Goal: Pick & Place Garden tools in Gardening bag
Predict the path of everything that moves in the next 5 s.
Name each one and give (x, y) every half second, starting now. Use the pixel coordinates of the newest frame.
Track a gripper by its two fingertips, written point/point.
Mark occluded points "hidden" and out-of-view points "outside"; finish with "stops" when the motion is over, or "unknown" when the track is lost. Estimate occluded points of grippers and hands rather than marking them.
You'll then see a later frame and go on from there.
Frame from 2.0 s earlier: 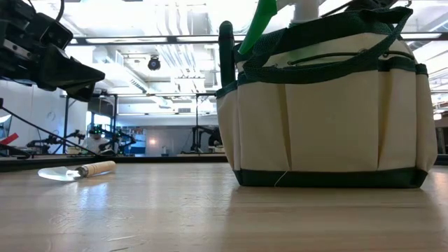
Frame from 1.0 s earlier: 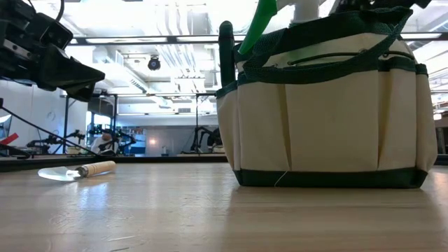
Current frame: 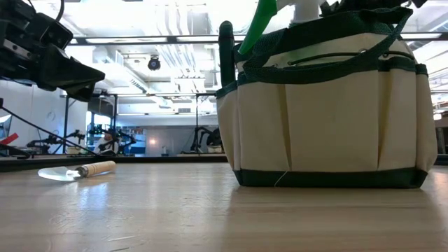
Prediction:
green-handled pruning shears: (330, 29) (332, 15) (339, 3) (344, 5) (351, 4) (367, 5) (384, 5) (398, 6) (407, 13) (418, 15) (413, 18)
robot's right gripper: (302, 32)/(301, 32) (306, 3)/(305, 4) outside outside outside outside outside outside outside outside outside

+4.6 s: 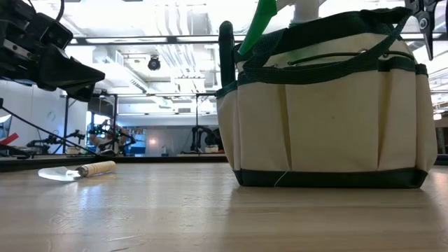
green-handled pruning shears: (421, 15) (411, 19) (401, 22) (393, 26) (390, 31) (388, 32) (389, 34) (389, 36) (388, 41) hidden hidden
robot's right gripper: outside outside outside (355, 21)/(355, 22) (356, 27)/(355, 28) (350, 33)/(350, 34) (346, 48)/(346, 48) (345, 50)/(345, 51) (346, 60)/(345, 60) (346, 69)/(346, 70) (347, 70)/(347, 70)

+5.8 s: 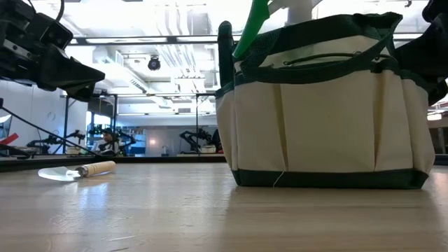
robot's right gripper: (348, 77)/(348, 78) (350, 79)/(348, 82) (350, 78)/(348, 82) (350, 77)/(348, 82) (360, 69)/(358, 73) (370, 68)/(366, 73) (374, 67)/(370, 71) (375, 62)/(371, 66) (377, 65)/(373, 69) (388, 53)/(384, 56) (422, 99)/(420, 100)

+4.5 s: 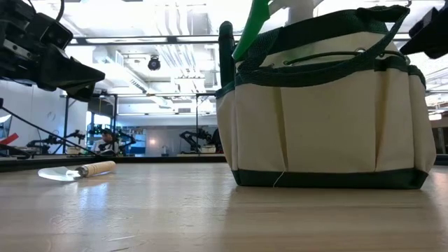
robot's right gripper: (388, 53)/(384, 56) (422, 99)/(420, 100) (416, 101)/(415, 102) (409, 107)/(409, 107) (405, 114)/(405, 114) (395, 120)/(395, 120) (390, 130)/(391, 130) (392, 144)/(392, 144) (386, 143)/(386, 143) (387, 149)/(388, 148) (389, 157)/(390, 154)

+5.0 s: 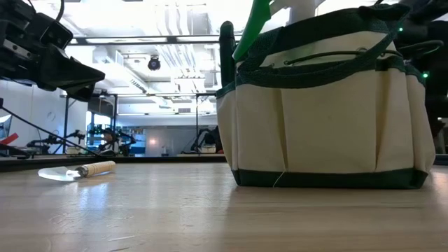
wooden-handled hand rake: hidden hidden hidden hidden hidden hidden (402, 159) (409, 143) (416, 126) (413, 73) (410, 21)
robot's right gripper: (389, 157)/(390, 154) (389, 156)/(389, 155) (391, 160)/(391, 159) (388, 159)/(388, 159) (387, 159)/(387, 159) (387, 149)/(387, 149) (389, 134)/(389, 134) (383, 123)/(383, 123) (387, 109)/(387, 109) (378, 63)/(378, 63) (369, 25)/(369, 25)

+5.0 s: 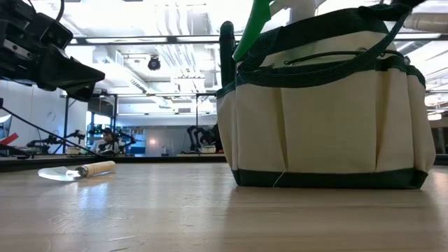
wooden-handled hand rake: (410, 21) hidden hidden (413, 2) (403, 11) (395, 20) (391, 26) (385, 33) (380, 41) hidden hidden
robot's right gripper: (369, 25)/(369, 25) (362, 10)/(362, 10) outside (374, 3)/(374, 3) outside outside outside (346, 5)/(346, 5) (350, 18)/(350, 18) (354, 40)/(354, 40) (355, 42)/(355, 42)

